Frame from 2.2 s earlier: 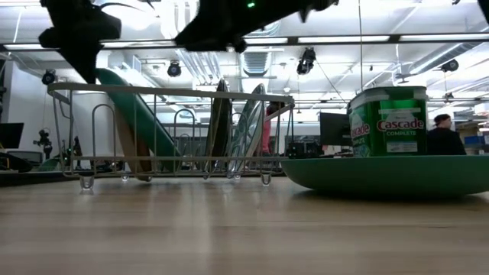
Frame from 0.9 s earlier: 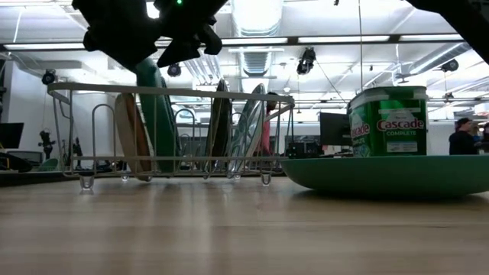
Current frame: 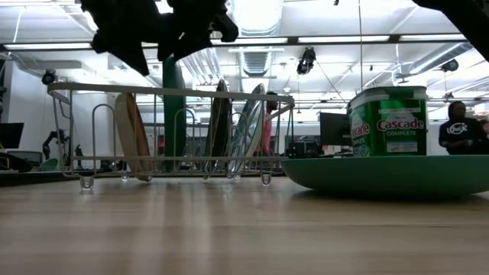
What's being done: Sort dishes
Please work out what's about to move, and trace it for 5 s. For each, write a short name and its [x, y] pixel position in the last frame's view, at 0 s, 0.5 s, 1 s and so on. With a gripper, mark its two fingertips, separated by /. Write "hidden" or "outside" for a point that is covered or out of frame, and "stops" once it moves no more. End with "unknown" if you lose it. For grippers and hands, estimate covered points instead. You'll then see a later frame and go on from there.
dark green plate: [174, 114] [169, 113] [158, 113] [154, 114] [156, 113] [169, 113] [175, 114] [161, 113] [160, 112] [165, 112] [167, 112]
robot's left gripper: [147, 76]/[147, 76] [143, 66]/[143, 66] [129, 49]/[129, 49] [123, 81]/[123, 81] [137, 74]/[137, 74] [142, 71]/[142, 71] [142, 71]/[142, 71] [139, 69]/[139, 69] [138, 68]/[138, 68] [145, 58]/[145, 58] [149, 62]/[149, 62]
robot's right gripper: [164, 63]/[176, 62] [173, 55]/[173, 55] [172, 39]/[172, 39] [135, 26]/[148, 32] [125, 44]/[154, 51] [157, 72]/[179, 70] [170, 65]/[178, 64] [174, 57]/[174, 57] [152, 29]/[159, 30] [141, 51]/[173, 55] [146, 58]/[175, 66]

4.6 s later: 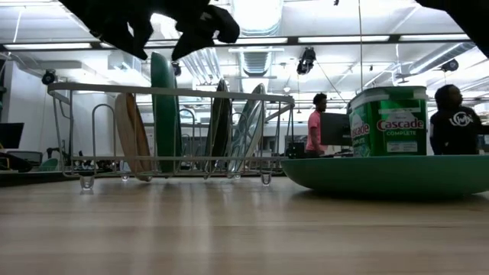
dark green plate: [166, 112] [167, 112] [173, 112] [156, 116] [138, 120] [138, 120] [138, 120] [145, 118] [155, 114] [169, 113] [166, 111]
robot's left gripper: [146, 58]/[146, 58] [150, 61]/[150, 61] [151, 60]/[151, 60] [149, 53]/[149, 53] [145, 48]/[145, 48] [133, 58]/[133, 58] [88, 50]/[88, 50] [98, 83]/[98, 83] [127, 64]/[127, 64] [142, 66]/[142, 66] [141, 59]/[141, 59]
robot's right gripper: [141, 50]/[174, 56] [152, 66]/[180, 73] [166, 71]/[182, 74] [171, 60]/[173, 60] [167, 57]/[167, 57] [123, 61]/[133, 60] [123, 68]/[147, 65] [127, 69]/[150, 66] [122, 66]/[154, 65] [151, 77]/[179, 75] [167, 82]/[179, 83]

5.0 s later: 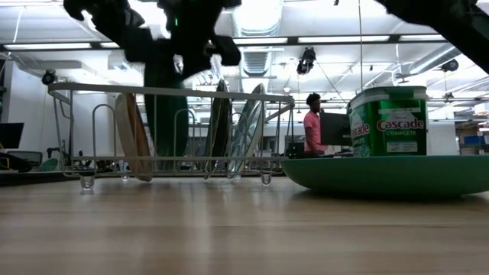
dark green plate: [166, 111] [124, 99] [121, 75] [126, 63] [137, 61] [147, 62] [163, 74] [166, 78] [170, 92] [170, 103] [173, 116]
wire dish rack: [171, 134] [155, 127] [153, 125] [153, 125] [153, 125] [153, 125] [153, 125] [153, 125] [166, 128] stops
beige plate: [133, 137] [110, 128] [107, 127] [105, 126] [105, 126] [105, 126] [105, 126] [105, 126] [121, 130] [125, 131] [125, 131]
olive patterned plate: [219, 128] [201, 127] [199, 126] [199, 126] [199, 126] [199, 126] [199, 126] [199, 126] [208, 127] stops
teal patterned plate: [247, 131] [234, 131] [232, 131] [231, 131] [231, 131] [231, 131] [231, 131] [231, 131] [240, 131] stops
white utensil holder: [98, 125] [60, 113] [55, 111] [53, 110] [53, 110] [53, 110] [53, 110] [53, 110] [74, 116] [80, 118] [80, 118]
robot's left gripper: [141, 59]/[141, 59] [139, 44]/[139, 44] [139, 26]/[139, 26] [124, 8]/[124, 8] [90, 29]/[90, 29] [61, 69]/[61, 69] [33, 84]/[33, 84] [32, 91]/[32, 91] [67, 96]/[67, 96] [78, 91]/[78, 91] [83, 82]/[83, 82]
robot's right gripper: [167, 82]/[179, 83] [173, 84]/[175, 84] [173, 61]/[173, 61] [189, 41]/[189, 41] [184, 38]/[184, 37] [187, 46]/[187, 46] [197, 57]/[197, 57] [198, 64]/[198, 64] [203, 77]/[203, 77] [201, 82]/[201, 82] [198, 88]/[200, 86]

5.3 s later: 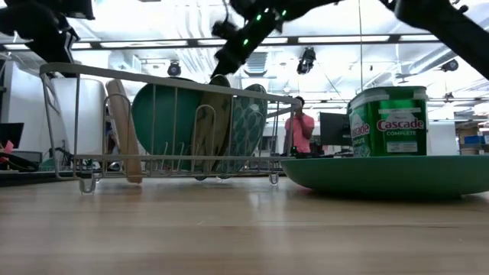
dark green plate: [176, 125] [176, 125] [176, 125] [176, 125] [176, 125] [176, 125] [176, 125] [176, 125] [179, 126] [186, 127] [189, 128]
wire dish rack: [170, 129] [170, 129] [170, 129] [170, 129] [170, 129] [170, 129] [170, 129] [162, 130] [144, 132] [135, 135] [133, 136]
beige plate: [125, 131] [125, 131] [125, 131] [125, 131] [125, 131] [125, 131] [125, 131] [119, 133] [108, 135] stops
olive patterned plate: [211, 128] [211, 128] [211, 128] [211, 128] [211, 128] [211, 128] [211, 128] [208, 128] [198, 128] [190, 128] [188, 128]
teal patterned plate: [242, 131] [242, 131] [242, 131] [242, 131] [242, 131] [242, 131] [242, 131] [239, 131] [229, 131] [223, 130] [221, 130]
white utensil holder: [80, 118] [80, 118] [80, 118] [80, 118] [80, 118] [80, 118] [80, 118] [75, 120] [62, 124] [60, 127] [62, 128]
robot's left gripper: [77, 83]/[77, 83] [47, 81]/[47, 81] [57, 100]/[57, 100] [64, 90]/[64, 90] [57, 99]/[57, 99] [51, 107]/[51, 107] [90, 57]/[90, 57] [63, 92]/[63, 92] [42, 105]/[42, 105] [50, 112]/[50, 112] [53, 107]/[53, 107]
robot's right gripper: [210, 81]/[214, 77] [243, 94]/[244, 94] [254, 112]/[254, 112] [267, 114]/[267, 114] [267, 106]/[267, 106] [272, 109]/[272, 109] [289, 102]/[289, 102] [293, 96]/[293, 96] [298, 131]/[298, 131] [288, 127]/[288, 127] [294, 123]/[294, 123]

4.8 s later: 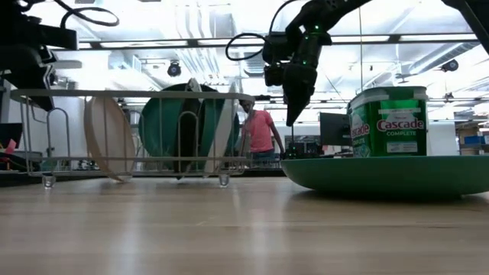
dark green plate: [394, 176] [394, 176] [394, 176] [394, 176] [385, 175] [338, 102] [291, 28] [240, 13] [188, 12] [164, 14] [168, 21]
robot's left gripper: [51, 111]/[51, 111] [57, 95]/[57, 95] [70, 70]/[70, 70] [75, 69]/[75, 69] [78, 68]/[78, 68] [78, 68]/[78, 68] [80, 67]/[80, 67] [82, 66]/[82, 66] [84, 62]/[84, 62] [80, 61]/[80, 61] [79, 60]/[79, 60]
robot's right gripper: [287, 126]/[287, 126] [311, 116]/[311, 116] [348, 144]/[345, 146] [347, 172]/[343, 175] [342, 177]/[341, 177] [330, 120]/[330, 120] [308, 7]/[308, 7] outside outside outside outside

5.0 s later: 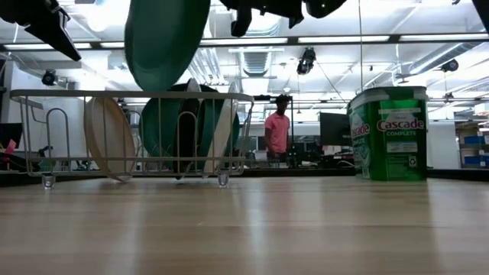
dark green plate: [168, 21] [162, 23] [159, 51] [166, 78] [171, 93] [171, 96] [172, 100] stops
robot's left gripper: [79, 60]/[79, 60] [80, 62]/[80, 62] [81, 62]/[81, 62] [82, 61]/[82, 61] [83, 62]/[83, 62] [83, 62]/[83, 62] [83, 61]/[83, 61] [84, 61]/[84, 61] [85, 60]/[85, 60] [83, 71]/[83, 71] [85, 71]/[85, 71]
robot's right gripper: outside outside outside [186, 16]/[186, 16] [189, 36]/[189, 36] [189, 39]/[189, 37] [189, 43]/[188, 35] [190, 48]/[188, 35] [190, 49]/[188, 31] [189, 48]/[187, 30] [188, 48]/[187, 22]

